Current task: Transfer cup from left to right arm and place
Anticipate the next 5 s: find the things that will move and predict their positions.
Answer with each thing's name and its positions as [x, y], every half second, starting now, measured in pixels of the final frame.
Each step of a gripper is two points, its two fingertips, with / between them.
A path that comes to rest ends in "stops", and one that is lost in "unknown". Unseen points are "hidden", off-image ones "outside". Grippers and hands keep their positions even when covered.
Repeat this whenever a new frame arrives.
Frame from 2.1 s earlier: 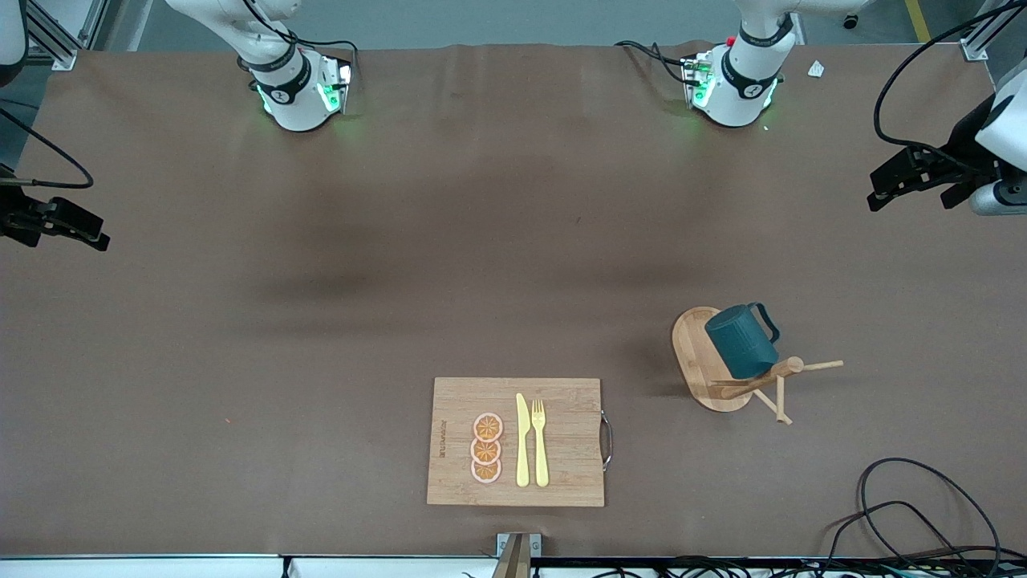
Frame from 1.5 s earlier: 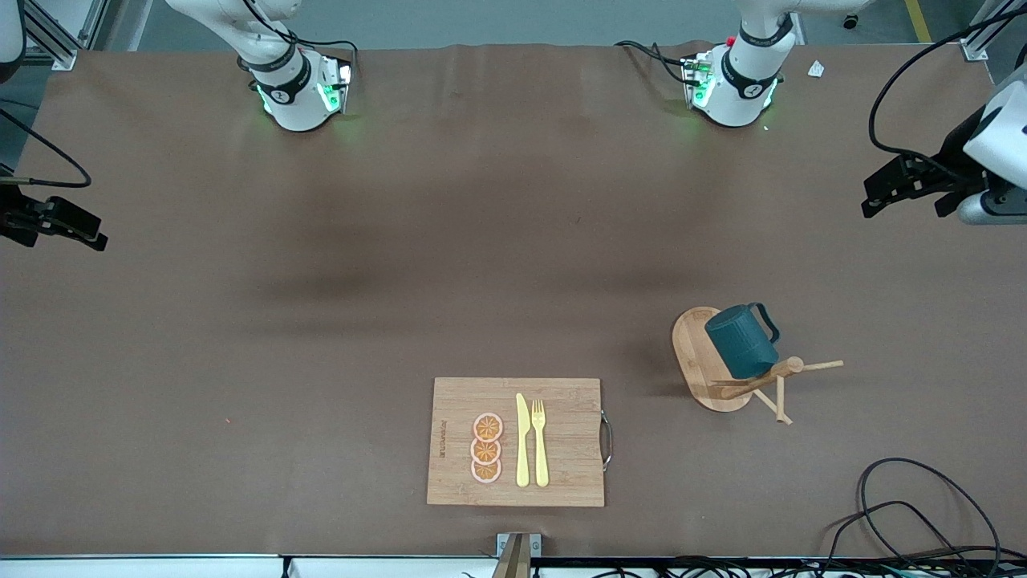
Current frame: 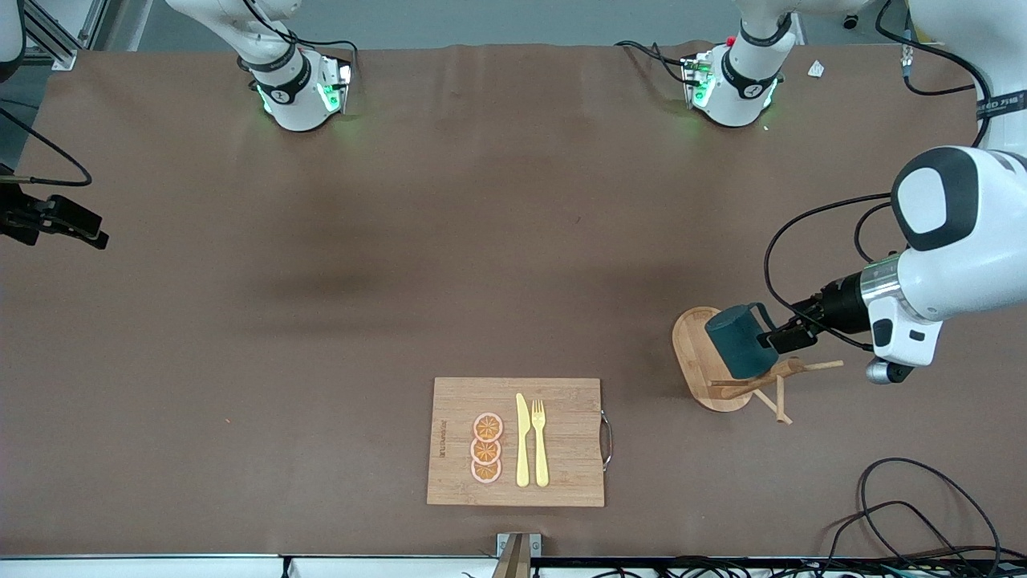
dark teal cup: [741, 339] [741, 339] [741, 339] [741, 339] [735, 342] [717, 314] [653, 285] [586, 256] [534, 238] [500, 231] [475, 224]
robot's left gripper: [762, 342]/[792, 313] [749, 354]/[778, 324] [740, 359]/[769, 330] [730, 363]/[759, 335] [728, 362]/[753, 337] [709, 335]/[735, 308] [664, 292]/[692, 263] [586, 261]/[620, 235] [506, 241]/[548, 225] [459, 227]/[500, 218] [453, 225]/[491, 218]

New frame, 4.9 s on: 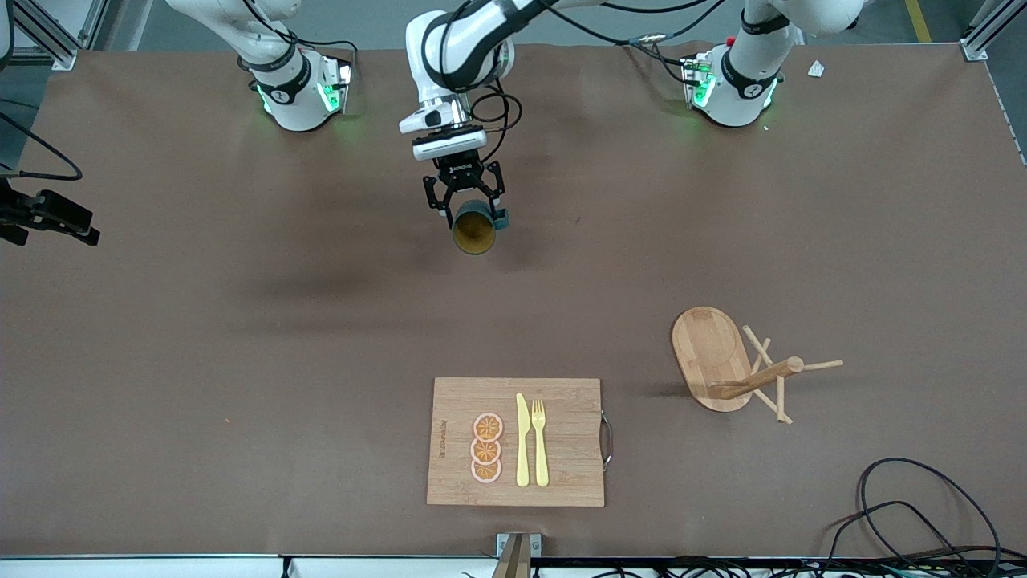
robot's left gripper: [454, 227]/[492, 219] [454, 219]/[490, 213] [461, 224]/[496, 218] [462, 221]/[496, 217] [463, 218]/[503, 212] [460, 205]/[498, 191] [460, 186]/[495, 168] [454, 169]/[495, 147] [517, 198]/[570, 177] [614, 232]/[678, 219] [734, 247]/[805, 249]
robot's right gripper: [28, 239]/[94, 239] [26, 239]/[93, 239] [26, 239]/[92, 239] [26, 239]/[93, 238] [26, 239]/[92, 238] [26, 239]/[93, 238] [26, 239]/[93, 238] [34, 238]/[100, 237] [133, 238]/[190, 239] [292, 214]/[342, 223] [388, 203]/[433, 212]

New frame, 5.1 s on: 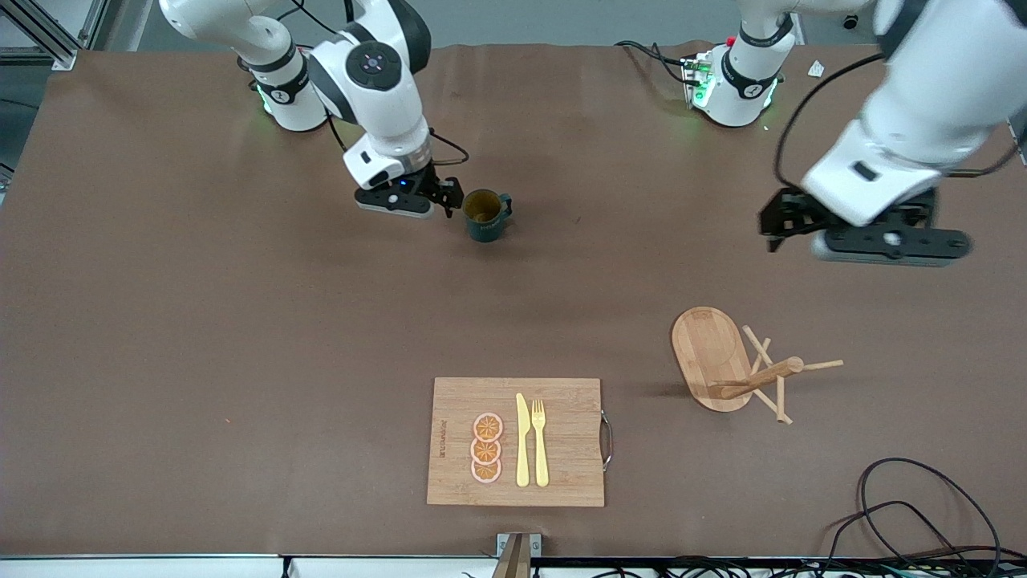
dark teal cup: [486, 215] [488, 214] [489, 213] [489, 212] [489, 212] [489, 212] [489, 212] [490, 213] [489, 218] [467, 225] [376, 240]
robot's left gripper: [773, 246]/[846, 251] [892, 235]/[972, 245] [890, 229]/[968, 242] [889, 231]/[966, 242] [892, 232]/[970, 244] [895, 239]/[967, 237] [890, 239]/[961, 236] [883, 234]/[953, 231] stops
robot's right gripper: [403, 206]/[447, 213] [434, 221]/[476, 226] [439, 218]/[480, 222] [434, 215]/[475, 218] [438, 204]/[479, 205] [442, 205]/[482, 206] [452, 213]/[484, 214] [462, 216]/[476, 216] [469, 216]/[471, 216] [447, 221]/[449, 221] [346, 238]/[349, 238]

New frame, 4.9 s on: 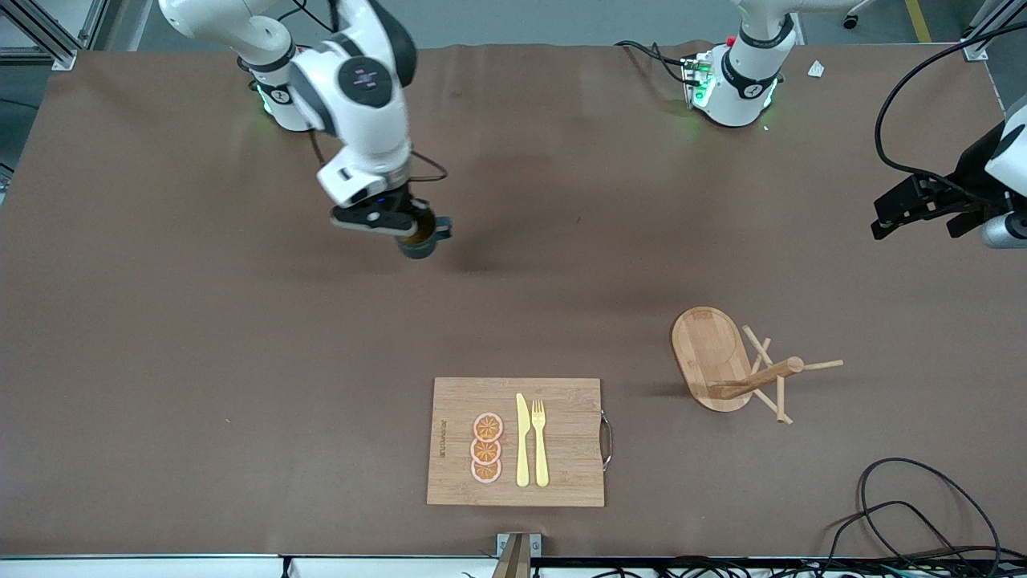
dark teal cup: [420, 234] [267, 253] [190, 284] [152, 301] [164, 297] [181, 296] [191, 299] [202, 297] [211, 297] stops
robot's right gripper: [390, 230]/[392, 230] [230, 257]/[232, 257] [157, 289]/[159, 289] [114, 308]/[116, 308] [133, 298]/[136, 298] [156, 298]/[159, 298] [160, 302]/[162, 302] [174, 296]/[176, 296] [186, 298]/[195, 298] [169, 297]/[208, 297] [141, 269]/[186, 266]

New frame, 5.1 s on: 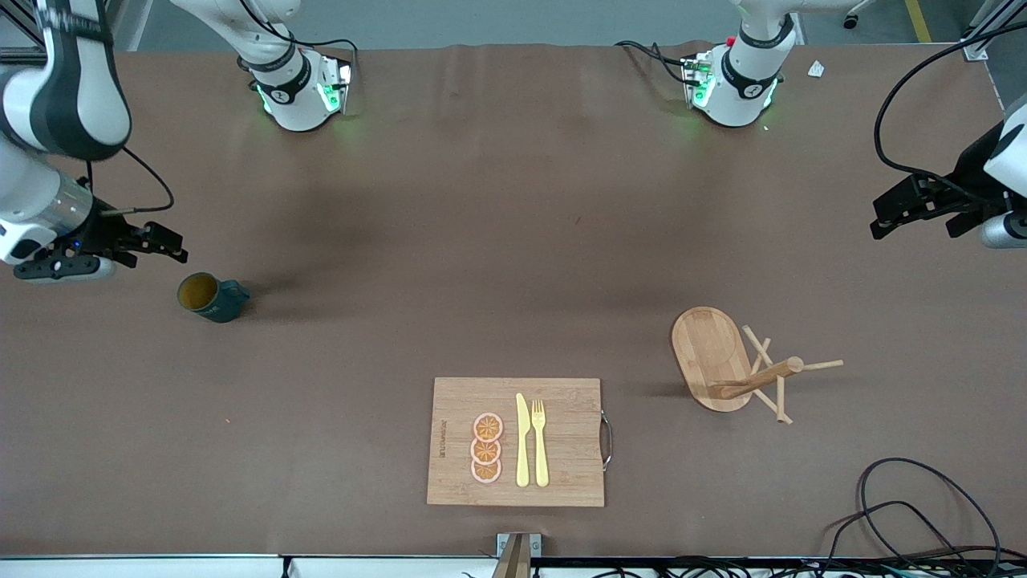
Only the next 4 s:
robot's right gripper: [137, 262]/[184, 258] [150, 240]/[209, 244] [54, 247]/[117, 253] [22, 243]/[88, 248] [25, 242]/[92, 247] [21, 242]/[88, 245] [13, 245]/[83, 248] [14, 246]/[83, 249] outside/[70, 202]

